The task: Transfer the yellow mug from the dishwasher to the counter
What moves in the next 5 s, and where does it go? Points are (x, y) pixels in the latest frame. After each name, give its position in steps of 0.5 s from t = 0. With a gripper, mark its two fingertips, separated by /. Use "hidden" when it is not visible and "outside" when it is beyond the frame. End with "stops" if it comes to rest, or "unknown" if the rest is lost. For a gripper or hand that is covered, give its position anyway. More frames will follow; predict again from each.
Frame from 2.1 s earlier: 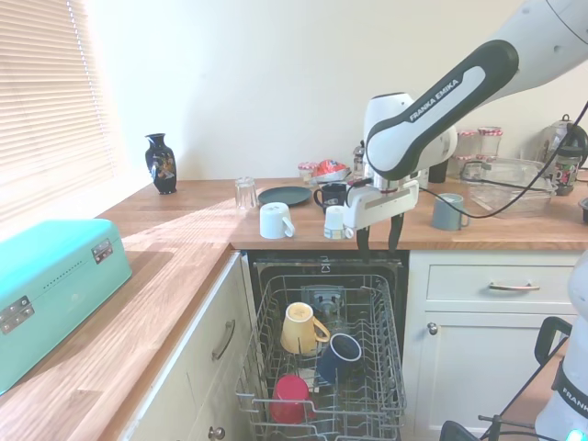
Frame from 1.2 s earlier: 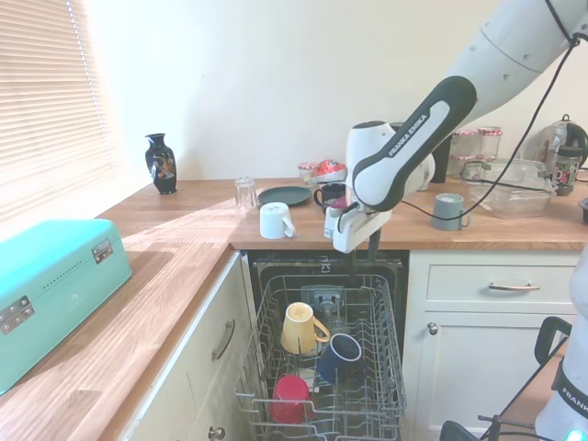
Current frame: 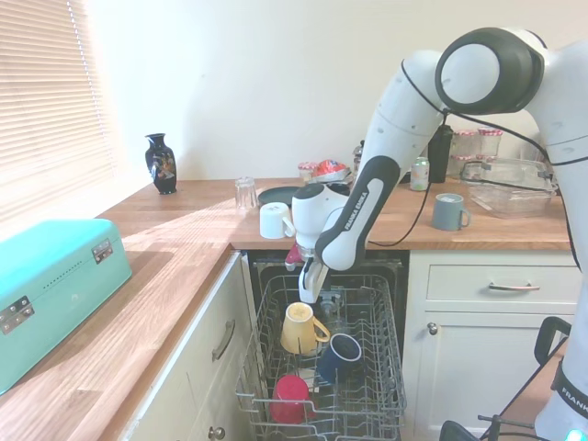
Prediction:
robot gripper: (315, 322)/(322, 305) (312, 336)/(319, 320) (310, 345)/(317, 328) (309, 349)/(316, 331) (309, 349)/(315, 331) (309, 351)/(314, 334) (307, 352)/(313, 335) (305, 352)/(311, 335) (304, 350)/(310, 336) (305, 347)/(309, 338) (306, 345)/(308, 340)

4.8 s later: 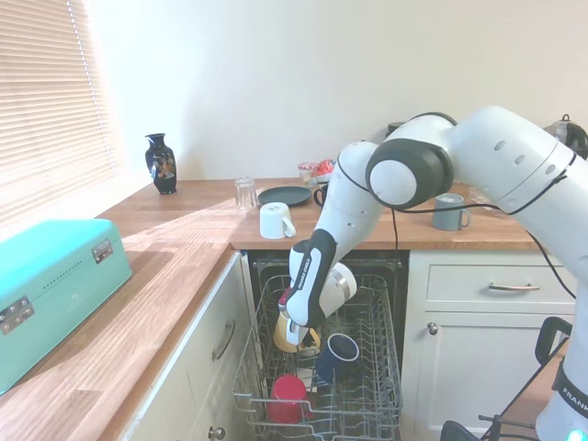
yellow mug: (293, 329) (292, 328) (290, 321) (285, 311) (284, 300) (284, 283) (282, 264) (283, 238) (292, 223) (307, 219) (311, 216)
robot gripper: (306, 345)/(308, 340) (306, 345)/(308, 340) (305, 336)/(307, 332) (302, 323)/(304, 319) (301, 312)/(303, 307) (302, 295)/(305, 291) (301, 277)/(303, 273) (301, 253)/(304, 249) (308, 238)/(312, 235) (322, 233)/(326, 231) (326, 231)/(330, 228)

